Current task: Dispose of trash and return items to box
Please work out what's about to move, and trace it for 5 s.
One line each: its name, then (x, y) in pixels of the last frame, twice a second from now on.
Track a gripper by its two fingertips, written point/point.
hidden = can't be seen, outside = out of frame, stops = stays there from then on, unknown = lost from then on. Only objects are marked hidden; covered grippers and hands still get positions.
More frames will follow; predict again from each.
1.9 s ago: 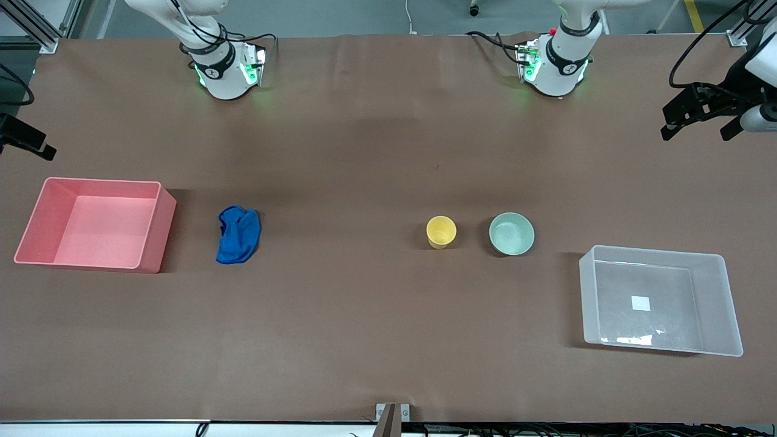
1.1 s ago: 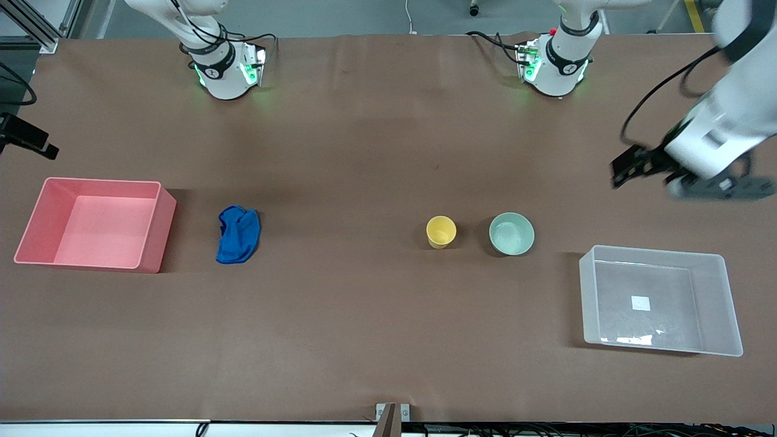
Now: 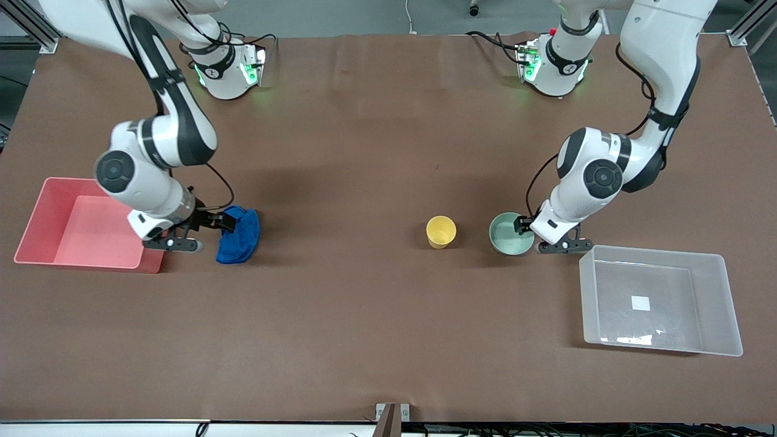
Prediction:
blue cloth: (239, 234) (239, 235) (221, 230) (173, 217) (90, 203) (106, 214) (124, 224) stops
green bowl: (511, 234) (511, 234) (571, 242) (625, 256) (643, 275) (627, 279) stops
robot's left gripper: (520, 232)/(546, 231) (521, 236)/(533, 235) (558, 242)/(559, 242) (662, 257)/(663, 257) (662, 278)/(663, 278) (645, 282)/(646, 282) (640, 287)/(659, 289) (596, 280)/(635, 280) (480, 255)/(516, 250) (448, 238)/(479, 232) (447, 231)/(467, 227)
robot's right gripper: (198, 228)/(231, 229) (219, 231)/(244, 233) (228, 228)/(231, 228) (167, 206)/(169, 206) (75, 194)/(77, 194) (91, 207)/(94, 207) (87, 213)/(111, 210) (32, 201)/(71, 201) (17, 165)/(61, 172) (8, 129)/(55, 136) (3, 138)/(51, 145)

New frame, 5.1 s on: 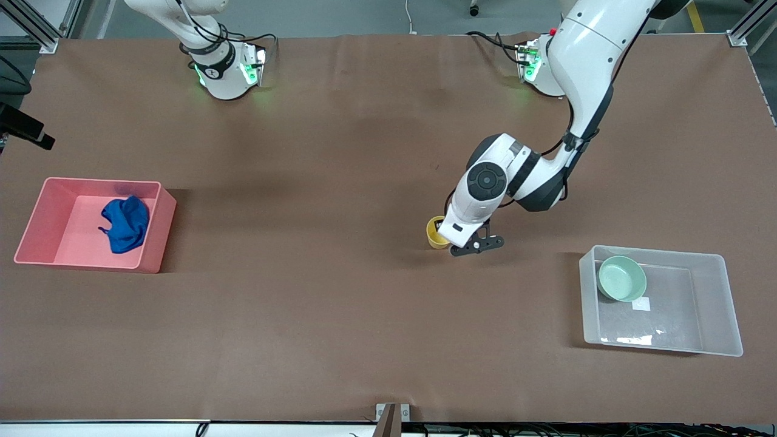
yellow cup: (441, 232) (471, 250) (607, 272) (658, 262) (635, 267) (631, 272) (629, 278) (628, 283) stops
robot's left gripper: (450, 232)/(462, 229) (483, 248)/(485, 248) (623, 273)/(624, 273) (677, 266)/(678, 266) (647, 272)/(648, 272) (647, 275)/(648, 276) (646, 283)/(647, 283) (642, 290)/(650, 292) (653, 280)/(692, 283) (663, 217)/(719, 218) (660, 146)/(715, 147)

